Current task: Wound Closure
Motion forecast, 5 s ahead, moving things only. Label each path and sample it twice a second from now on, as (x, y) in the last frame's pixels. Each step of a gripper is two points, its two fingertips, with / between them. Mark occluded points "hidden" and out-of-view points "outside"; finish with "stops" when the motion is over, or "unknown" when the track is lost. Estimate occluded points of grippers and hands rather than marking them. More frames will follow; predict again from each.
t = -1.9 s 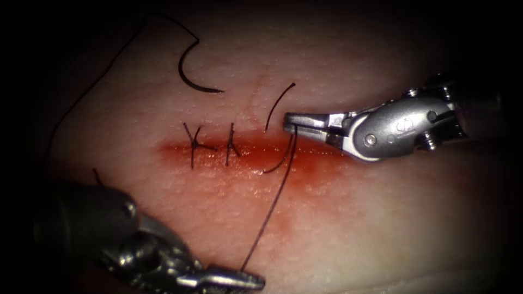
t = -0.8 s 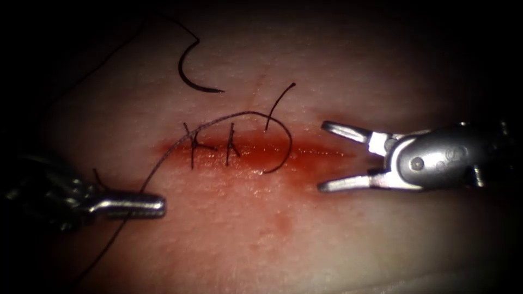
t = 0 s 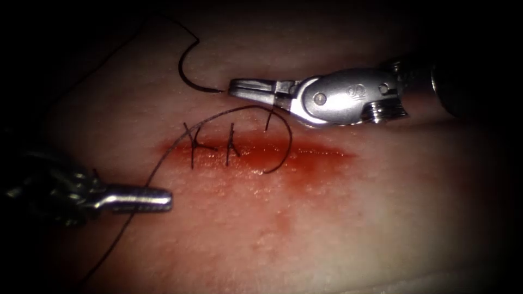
black suture thread: (159, 149) (163, 137) (171, 140) (176, 147) (173, 151) (167, 149) (163, 143) (162, 137) (163, 144) (164, 149) (165, 151)
left gripper: (172, 195)/(171, 207) (195, 122)/(195, 132) (217, 114)/(215, 121) (245, 163)/(244, 171) (269, 224)/(266, 234) (255, 188)/(251, 199) (250, 130)/(245, 140) (249, 91)/(244, 102) (238, 113)/(233, 123) (246, 136)/(243, 145) (259, 142)/(256, 151)
right gripper: (230, 83)/(229, 91) (213, 115)/(212, 124) (211, 124)/(209, 132) (204, 113)/(203, 122) (212, 83)/(198, 134) (215, 109)/(209, 159) (215, 131)/(212, 178) (209, 144)/(210, 183) (206, 143)/(208, 174) (215, 126)/(217, 154) (237, 116)/(226, 142)

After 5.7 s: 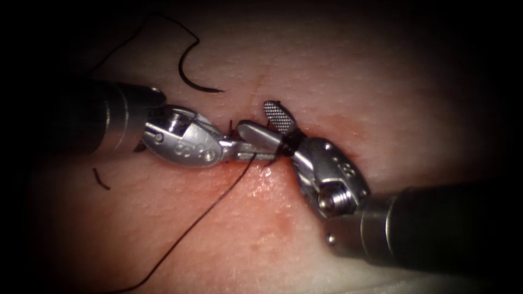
black suture thread: (166, 154) (166, 154) (167, 154) (166, 153) (163, 150) (162, 137) (162, 123) (160, 112) (159, 109) (163, 103) (163, 103)
left gripper: (278, 149)/(275, 158) (276, 151)/(274, 160) (275, 153)/(273, 163) (270, 155)/(268, 164) (265, 129)/(263, 140) (266, 84)/(265, 95) (270, 37)/(268, 47) (275, 14)/(272, 24) (272, 9)/(270, 18) outside outside
right gripper: (267, 102)/(239, 126) (278, 103)/(251, 123) (284, 104)/(259, 119) (267, 104)/(259, 110) (252, 119)/(249, 125) (258, 133)/(254, 139) (270, 146)/(263, 151) (266, 149)/(259, 154) (258, 149)/(253, 154) (248, 200)/(239, 204) (244, 212)/(234, 217)

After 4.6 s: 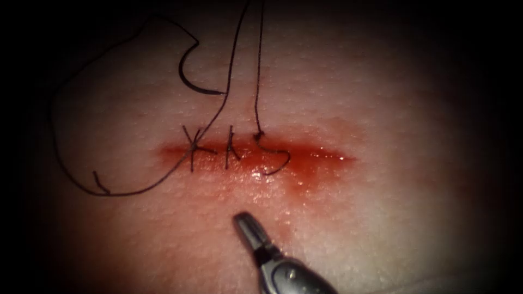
black suture thread: (163, 102) (163, 104) (162, 115) (161, 127) (156, 124) (151, 121) (145, 118) (150, 121) stops
left gripper: outside outside outside (267, 37)/(266, 47) (258, 36)/(258, 47) (250, 35)/(249, 47) (241, 34)/(240, 47) (244, 37)/(243, 49) (231, 51)/(230, 65) (195, 81)/(193, 102) (212, 62)/(210, 81)
right gripper: (244, 213)/(235, 217) (244, 212)/(234, 217) (254, 165)/(240, 175) (264, 118)/(246, 132) (269, 127)/(255, 139) (274, 136)/(263, 145) (279, 145)/(272, 152) (272, 153)/(265, 162) (269, 145)/(262, 154) (270, 110)/(265, 120) (239, 121)/(236, 131)

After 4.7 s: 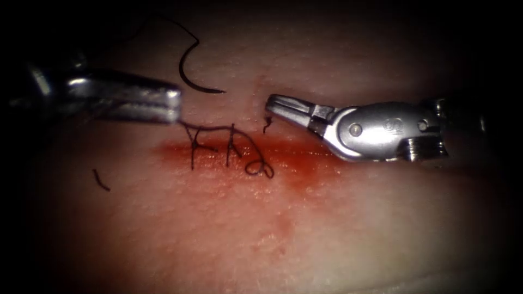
black suture thread: (147, 125) (154, 124) (155, 146) (158, 162) (159, 168) (159, 169) (156, 168) (151, 157) (152, 135) (154, 124) (156, 144)
left gripper: (180, 93)/(178, 117) (233, 41)/(232, 57) (211, 124)/(208, 139) (201, 178)/(198, 192) (201, 197)/(198, 211) (202, 203)/(199, 217) (193, 210)/(190, 225) (189, 189)/(186, 205) (217, 122)/(213, 138) (235, 65)/(232, 79) (231, 105)/(230, 116)
right gripper: (270, 96)/(266, 107) (217, 137)/(216, 148) (228, 151)/(226, 161) (257, 109)/(237, 138) (265, 82)/(244, 111) (260, 74)/(251, 87) (259, 67)/(254, 75) (261, 79)/(243, 113) (225, 128)/(219, 144) (184, 164)/(183, 175) (181, 153)/(178, 162)

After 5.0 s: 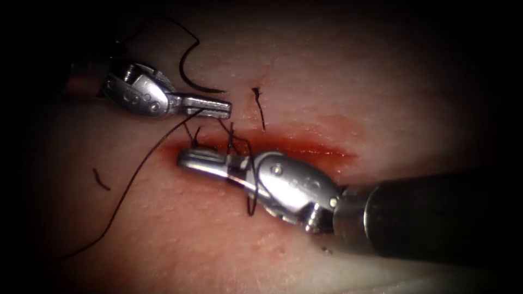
black suture thread: (156, 144) (157, 155) (157, 152) (158, 150) (159, 147) (159, 151) (159, 154) (159, 156) (158, 155) (158, 154) (156, 146)
left gripper: (231, 105)/(230, 116) (220, 179)/(217, 190) (230, 156)/(228, 167) (241, 134)/(238, 143) (251, 111)/(248, 120) (226, 146)/(223, 158) (239, 158)/(228, 198) (226, 192)/(224, 201) (248, 177)/(247, 187) (266, 162)/(265, 172) (264, 133)/(263, 143)
right gripper: (181, 153)/(178, 162) (187, 107)/(175, 139) (196, 128)/(187, 152) (204, 148)/(198, 164) (212, 169)/(210, 177) (212, 140)/(203, 170) (244, 120)/(232, 144) (247, 130)/(235, 149) (264, 113)/(240, 135) (274, 97)/(245, 118) (258, 97)/(250, 102)

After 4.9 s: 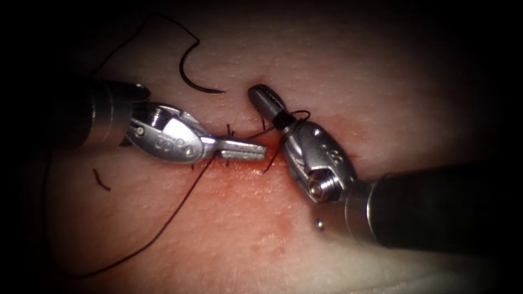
black suture thread: (157, 150) (151, 129) (177, 108) (203, 86) (199, 86) (175, 105) (167, 115) stops
left gripper: (266, 148)/(265, 158) (257, 73)/(255, 82) outside outside outside (235, 50)/(236, 76) (174, 33)/(182, 118) (129, 21)/(142, 74) (201, 64)/(205, 127) (217, 100)/(217, 133) (210, 102)/(210, 113)
right gripper: (257, 85)/(250, 90) (258, 143)/(251, 149) (262, 157)/(255, 162) (266, 170)/(259, 175) (268, 178)/(261, 182) stops

